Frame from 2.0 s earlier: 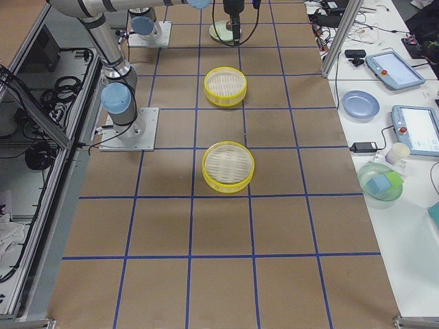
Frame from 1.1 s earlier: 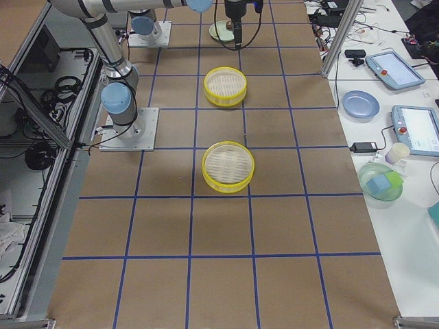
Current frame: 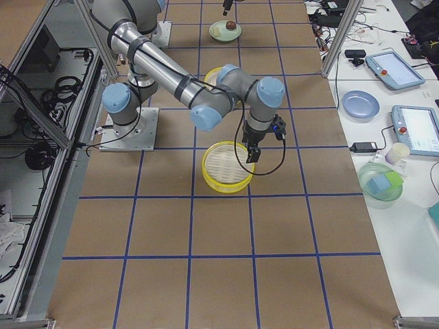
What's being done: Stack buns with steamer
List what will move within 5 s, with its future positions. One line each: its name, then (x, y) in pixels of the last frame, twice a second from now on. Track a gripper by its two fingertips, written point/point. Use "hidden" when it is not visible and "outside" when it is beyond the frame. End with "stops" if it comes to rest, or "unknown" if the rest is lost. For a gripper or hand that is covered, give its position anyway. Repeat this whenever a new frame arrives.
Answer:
yellow steamer tray: (228, 167) (228, 167) (228, 167) (228, 163) (230, 153) (233, 129) (235, 113) (233, 109) (232, 105) (231, 104) (231, 99)
white bun: (216, 31) (216, 31) (216, 31) (216, 31) (216, 31) (221, 29) (225, 31) (230, 37) (234, 43) hidden hidden
robot's left gripper: (224, 8)/(225, 15) (222, 18)/(223, 25) (220, 24)/(221, 31) (218, 26)/(219, 32) (217, 30)/(217, 32) (220, 30)/(220, 30) (229, 23)/(230, 23) (236, 24)/(236, 25) (238, 41)/(239, 41) (230, 60)/(231, 60) (228, 67)/(229, 68)
robot's right gripper: (245, 139)/(248, 158) (242, 168)/(249, 184) (239, 180)/(246, 191) (241, 185)/(242, 187) (238, 171)/(239, 173) (238, 146)/(239, 148) (235, 123)/(235, 124) (232, 120)/(232, 121) stops

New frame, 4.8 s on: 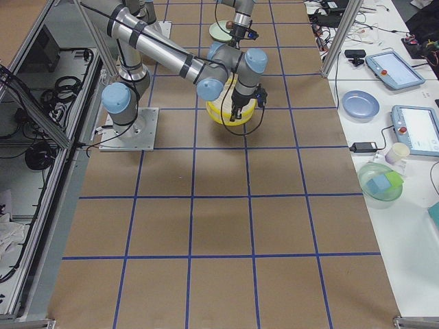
yellow steamer tray: (231, 104) (230, 95) (229, 87) (228, 78) stops
robot's left gripper: (228, 66)/(228, 66) (229, 64)/(233, 67) (239, 42)/(243, 47) (239, 13)/(240, 20) (235, 3)/(233, 11) (233, 12)/(230, 18) (232, 19)/(230, 25) (230, 23)/(229, 28) (231, 25)/(230, 26) (238, 19)/(238, 19) (238, 24)/(239, 25)
robot's right gripper: (232, 119)/(232, 120) (232, 114)/(232, 116) (232, 104)/(232, 105) (231, 90)/(232, 91) (232, 91)/(232, 92) (231, 92)/(231, 93) (230, 92)/(230, 93) (230, 92)/(230, 93) (232, 88)/(233, 94) (237, 57)/(240, 69) (236, 33)/(237, 46)

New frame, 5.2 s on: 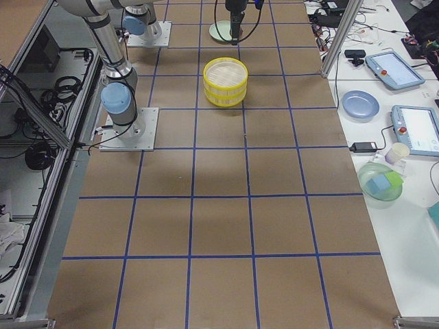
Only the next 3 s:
brown bun: hidden hidden hidden (224, 62) (221, 71) stops
robot's left gripper: (236, 30)/(236, 30) (227, 49)/(227, 49) (224, 55)/(225, 56) (224, 52)/(228, 56) (230, 43)/(234, 48) (243, 6)/(246, 13) outside

